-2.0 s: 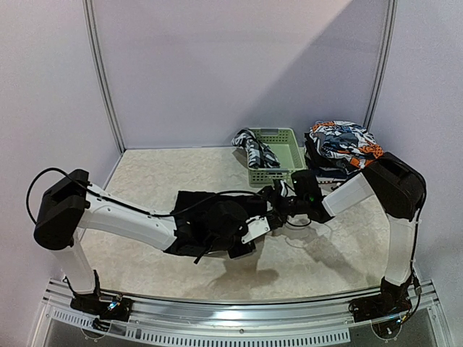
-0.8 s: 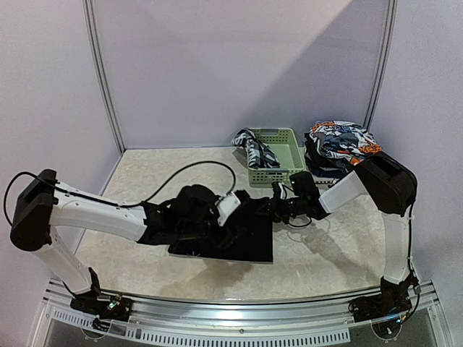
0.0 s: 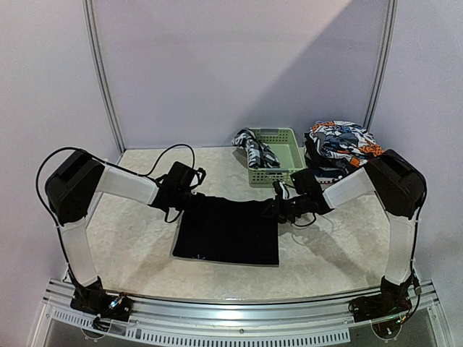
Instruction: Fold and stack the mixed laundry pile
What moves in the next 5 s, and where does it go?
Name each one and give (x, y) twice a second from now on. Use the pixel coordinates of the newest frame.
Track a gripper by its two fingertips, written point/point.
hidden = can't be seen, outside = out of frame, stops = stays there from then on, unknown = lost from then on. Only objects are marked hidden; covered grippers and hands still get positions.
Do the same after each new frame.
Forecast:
folded black garment: (228, 231) (228, 231) (232, 231) (253, 232) (286, 214) (302, 192) (308, 171) (308, 147) (310, 130) (327, 117) (337, 117)
robot's left gripper: (200, 203)/(202, 203) (193, 200)/(198, 201) (172, 198)/(184, 200) (158, 202)/(184, 206) (160, 207)/(187, 214) (161, 211)/(188, 219) (163, 212)/(190, 221) (167, 216)/(193, 225) (169, 219)/(195, 228) (174, 222)/(200, 232) (178, 222)/(204, 233)
robot's right gripper: (262, 216)/(263, 216) (263, 215)/(264, 216) (267, 216)/(268, 216) (286, 213)/(287, 213) (304, 185)/(306, 184) (309, 153)/(310, 153) (312, 137)/(314, 136) (313, 112)/(314, 111) (319, 92)/(320, 91) (339, 76)/(341, 76) (351, 83)/(353, 82)

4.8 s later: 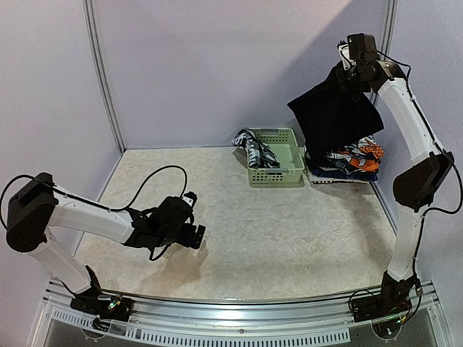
folded black garment: (336, 116) (339, 120) (342, 125) (346, 129) (344, 132) (343, 134) stops
robot's left gripper: (177, 221)/(203, 232) (179, 224)/(205, 235) (178, 227)/(203, 238) (178, 225)/(204, 237) (180, 224)/(206, 236) (179, 224)/(205, 236) (181, 224)/(207, 236) (179, 226)/(205, 238) (178, 225)/(205, 237) (185, 209)/(213, 221) (201, 175)/(230, 189)
robot's right gripper: (349, 78)/(351, 78) (353, 87)/(355, 86) (363, 102)/(365, 101) (368, 107)/(369, 107) (365, 110)/(374, 107) (359, 117)/(380, 112) (350, 102)/(365, 104) (341, 129)/(349, 133) (341, 138)/(349, 141) (333, 129)/(344, 133) (324, 106)/(341, 110)

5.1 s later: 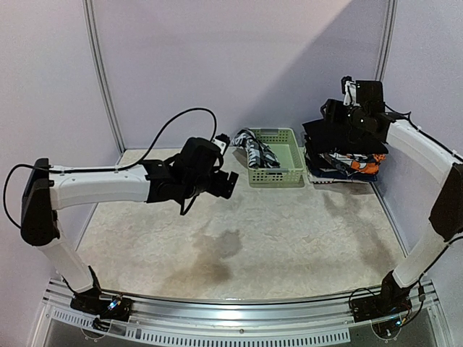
black and white checked shirt: (256, 150) (256, 150) (256, 150) (257, 150) (258, 149) (259, 138) (254, 128) (241, 149) (240, 154) (245, 168) (249, 182)
robot's left gripper: (205, 165)/(234, 178) (234, 141)/(255, 151) (242, 150)/(256, 158) (248, 161)/(257, 166) (254, 161)/(254, 161) (258, 121)/(258, 121) (250, 93)/(250, 93) (235, 96)/(235, 96) (237, 114)/(237, 114) (231, 115)/(231, 115) (198, 131)/(205, 135)
robot's right gripper: (321, 109)/(339, 113) (322, 145)/(345, 148) (334, 155)/(357, 159) (335, 156)/(358, 160) (334, 157)/(356, 161) (329, 158)/(353, 161) (315, 161)/(335, 160) (296, 162)/(312, 154) (273, 171)/(285, 157) (271, 159)/(271, 159) (276, 126)/(276, 126)

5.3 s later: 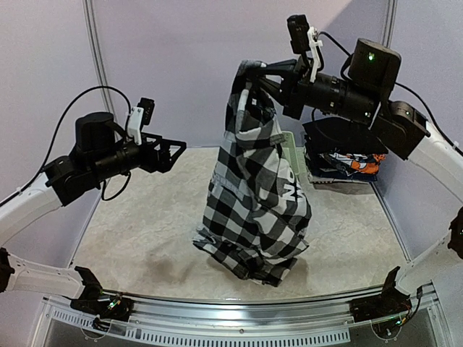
black and white checked shirt: (252, 192) (247, 184) (242, 177) (233, 171) (212, 161) (172, 161) (195, 195) (211, 220) stops
robot's left gripper: (162, 139)/(185, 145) (177, 182)/(194, 200) (204, 199)/(210, 204) (171, 167)/(171, 167) (96, 104)/(96, 104) (75, 37)/(75, 37) (187, 144)/(187, 144) (175, 137)/(195, 147) (136, 167)/(162, 171) (124, 228)/(146, 227) (128, 234)/(142, 229)
robot's right gripper: (248, 72)/(249, 72) (238, 59)/(239, 59) (241, 71)/(241, 70) (243, 78)/(244, 78) (232, 60)/(233, 60) (245, 62)/(245, 61) (262, 161)/(262, 161) (260, 157)/(260, 157) (265, 158)/(265, 158) (264, 163)/(265, 163) (262, 163)/(263, 163)

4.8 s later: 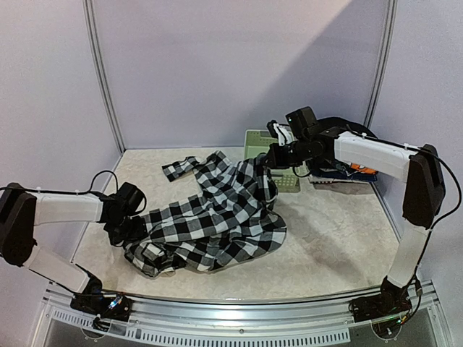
black and white checked shirt: (211, 220) (212, 220) (189, 208) (187, 191) (194, 199) (194, 199) (194, 199) (195, 198) (194, 196) stops
robot's left gripper: (122, 239)/(143, 235) (136, 226)/(136, 226) (104, 178)/(104, 178) (105, 156)/(106, 156) (103, 157)/(129, 155) (110, 201)/(132, 199) (122, 208)/(134, 204) (139, 194)/(139, 194) (172, 168)/(172, 168) (212, 135)/(212, 135) (232, 157)/(232, 157)
robot's right gripper: (263, 163)/(263, 163) (262, 163)/(263, 163) (267, 163)/(267, 163) (269, 145)/(275, 146) (262, 143)/(285, 145) (261, 161)/(285, 160) (258, 169)/(283, 166) (259, 170)/(283, 167) (261, 162)/(283, 159) (268, 169)/(273, 155) (249, 201)/(249, 167)

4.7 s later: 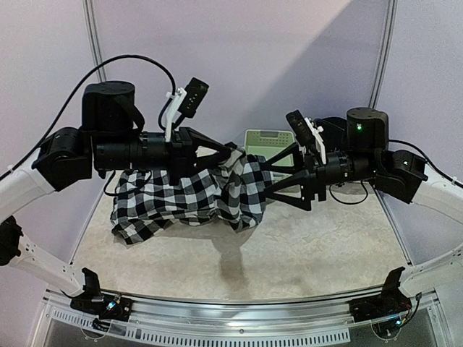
black and white checked shirt: (192, 193) (193, 197) (194, 200) (193, 200) (193, 199) (193, 199) (194, 200) (201, 195) (205, 195) stops
robot's left gripper: (230, 153)/(230, 153) (230, 160)/(230, 160) (213, 149)/(213, 149) (214, 150)/(214, 150) (215, 153)/(215, 153) (212, 151)/(212, 151) (200, 157)/(205, 149) (137, 176)/(162, 168) (117, 229)/(136, 229) (116, 246)/(131, 243) (134, 236)/(134, 236)
robot's right gripper: (265, 193)/(264, 167) (237, 205)/(246, 173) (219, 211)/(242, 182) (203, 192)/(218, 177) (199, 180)/(214, 169) (209, 172)/(220, 167) (217, 180)/(217, 180) (278, 163)/(279, 163) (296, 172)/(296, 172) (298, 167)/(299, 166) (297, 168)/(298, 167)

